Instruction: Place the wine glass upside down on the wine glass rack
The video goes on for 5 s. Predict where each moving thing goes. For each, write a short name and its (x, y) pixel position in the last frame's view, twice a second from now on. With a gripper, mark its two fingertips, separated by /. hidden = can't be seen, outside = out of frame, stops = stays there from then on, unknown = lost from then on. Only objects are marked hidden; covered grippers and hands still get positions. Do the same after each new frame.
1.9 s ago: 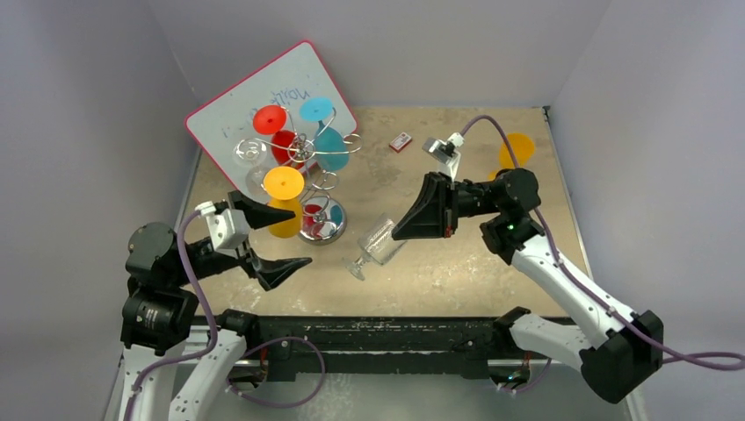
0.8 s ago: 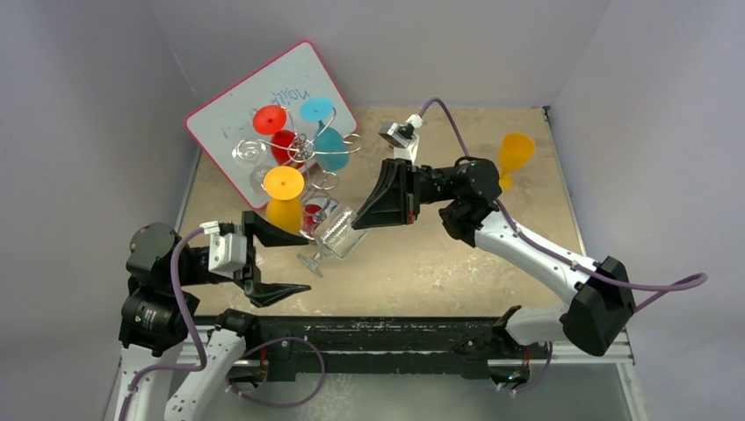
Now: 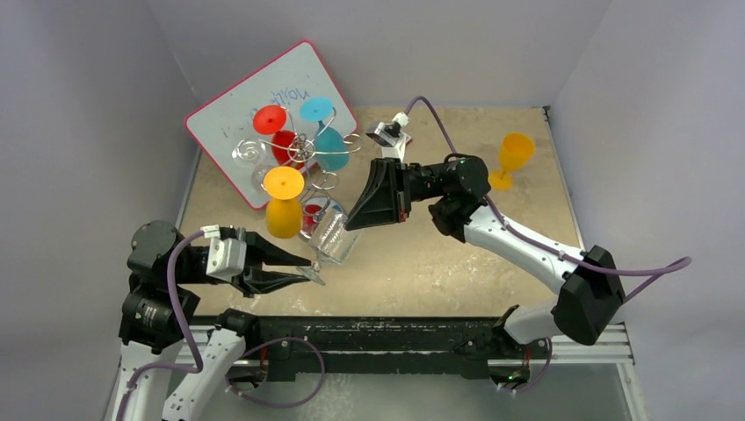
clear wine glass: (329, 242) (329, 241) (328, 238) (324, 231) (318, 214) (311, 182) (307, 150) (310, 142) (320, 135) stops
robot's left gripper: (311, 263)/(310, 275) (311, 264)/(310, 272) (310, 267)/(310, 270) (308, 264)/(308, 267) (307, 248)/(307, 251) (302, 205)/(303, 208) (296, 154)/(297, 155) (304, 143)/(305, 143) (311, 132)/(311, 132) (313, 132)/(314, 131) (315, 137)/(316, 136)
robot's right gripper: (345, 224)/(345, 224) (343, 222)/(343, 222) (344, 219)/(337, 216) (354, 215)/(344, 202) (354, 205)/(354, 192) (347, 216)/(346, 200) (354, 204)/(356, 184) (347, 180)/(351, 167) (347, 168)/(353, 158) (330, 142)/(338, 139) (324, 134)/(328, 133)

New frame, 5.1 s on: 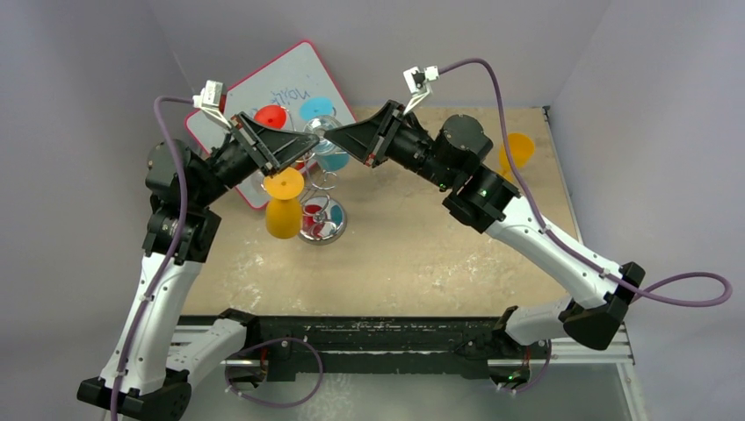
clear wine glass: (324, 135) (328, 141) (335, 149) (340, 155) (344, 157) (358, 161) (362, 171) (356, 174) (350, 177) (340, 178) (332, 180)
robot's left gripper: (316, 137)/(316, 136) (309, 138)/(312, 134) (290, 142)/(302, 137) (247, 155)/(269, 148) (225, 167)/(254, 158) (224, 171)/(255, 161) (223, 172)/(254, 162) (219, 176)/(251, 167) (226, 183)/(257, 173) stops
robot's right gripper: (326, 133)/(326, 133) (333, 136)/(334, 136) (344, 144)/(344, 144) (344, 152)/(344, 152) (345, 150)/(346, 150) (363, 150)/(363, 151) (365, 159)/(365, 159) (358, 163)/(358, 163) (351, 162)/(352, 163) (342, 163)/(342, 163) (333, 165)/(333, 165)

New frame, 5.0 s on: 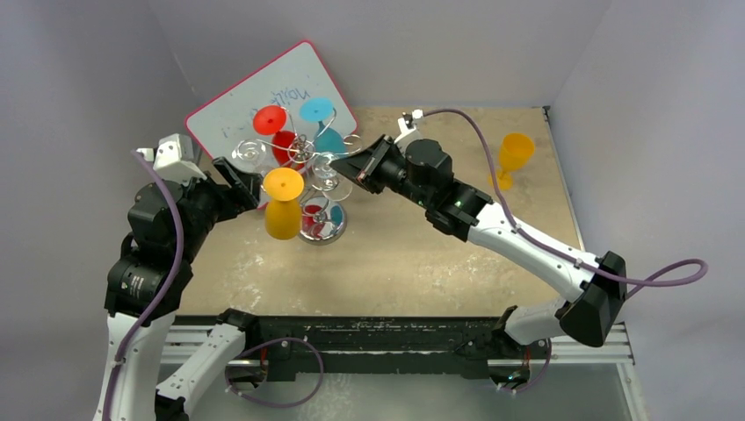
clear wine glass: (332, 180) (326, 184) (325, 184) (328, 188) (332, 190) (339, 192) stops
robot's left gripper: (228, 184)/(259, 175) (229, 187)/(260, 178) (228, 188)/(259, 178) (229, 190)/(260, 180) (228, 190)/(259, 180) (227, 189)/(259, 180) (229, 185)/(260, 175) (219, 184)/(251, 174) (208, 186)/(246, 174) (200, 196)/(241, 183) (223, 202)/(260, 192)
robot's right gripper: (332, 165)/(332, 165) (324, 168)/(325, 169) (324, 171)/(324, 171) (329, 176)/(329, 176) (335, 176)/(336, 177) (345, 176)/(345, 177) (349, 174)/(349, 175) (350, 173)/(351, 176) (351, 167)/(356, 177) (378, 155)/(395, 164) (439, 119)/(466, 120)

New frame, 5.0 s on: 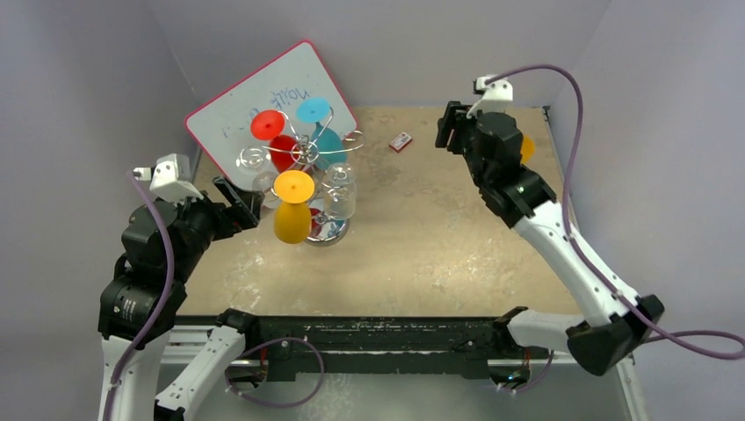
orange wine glass: (512, 158) (512, 158) (512, 158) (513, 160) (513, 160) (486, 178) (440, 211) (407, 232) (390, 231) (369, 220) (357, 219)
robot's left gripper: (224, 202)/(261, 193) (242, 202)/(278, 199) (239, 197)/(274, 197) (240, 196)/(275, 198) (231, 196)/(267, 199) (227, 197)/(265, 204) (247, 195)/(282, 214) (286, 217)/(304, 258) (307, 223)/(314, 264) (314, 235)/(314, 274) (317, 246)/(316, 267)
robot's right gripper: (442, 119)/(469, 120) (494, 131)/(514, 131) (504, 132)/(520, 132) (499, 143)/(510, 143) (502, 149)/(503, 149) (494, 142)/(495, 142) (448, 193)/(449, 192) (417, 219)/(417, 219) (408, 219)/(407, 219) (389, 199)/(389, 199) (372, 198)/(372, 198)

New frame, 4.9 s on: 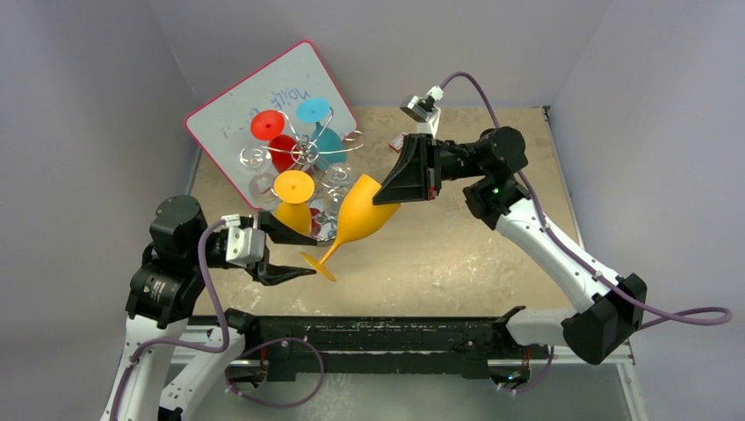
orange wine glass: (357, 219) (356, 219) (345, 211) (338, 203) (318, 183) (286, 144) (291, 133) (295, 132) (297, 135) (304, 140) (331, 108)
robot's left gripper: (317, 243)/(316, 269) (316, 255)/(316, 260) (315, 261)/(315, 263) (313, 257)/(313, 259) (308, 240)/(309, 242) (295, 195)/(296, 197) (298, 175)/(299, 176) (301, 174)/(302, 175) (302, 175)/(303, 176) (294, 169)/(303, 179) (267, 163)/(293, 178)
robot's right gripper: (373, 198)/(373, 198) (372, 197)/(372, 196) (367, 182)/(361, 177) (370, 177)/(364, 167) (376, 159)/(376, 144) (372, 158)/(375, 145) (341, 164)/(342, 153) (320, 166)/(320, 160) (320, 159)/(320, 158) (323, 159)/(323, 158) (347, 127)/(348, 126)

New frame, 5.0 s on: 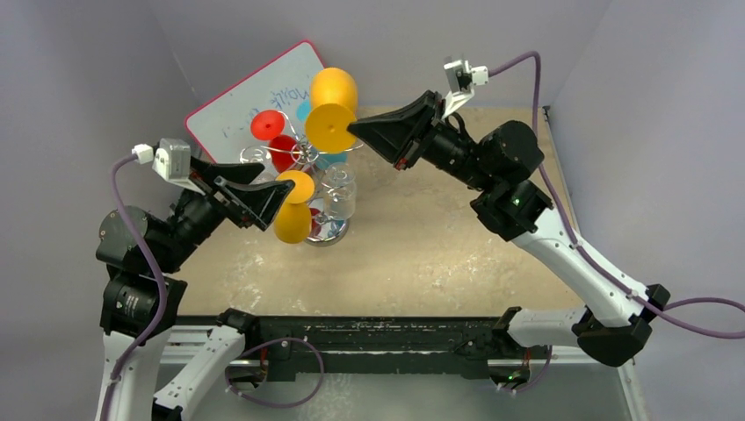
orange wine glass: (333, 106) (372, 82) (367, 110) (359, 123) (352, 133) (349, 136) (346, 139) (347, 144) (353, 145) stops
robot's left gripper: (263, 163)/(291, 179) (230, 178)/(268, 188) (227, 184)/(267, 191) (221, 186)/(263, 195) (220, 187)/(262, 197) (220, 187)/(262, 197) (220, 187)/(262, 197) stops
robot's right gripper: (350, 122)/(350, 121) (378, 88)/(378, 88) (371, 106)/(372, 106) (365, 115)/(365, 115) (359, 124)/(359, 124) (357, 127)/(357, 127) (352, 134)/(353, 134) (353, 136)/(354, 137) (361, 134)/(361, 134) (373, 127)/(373, 127) (369, 126)/(369, 126)

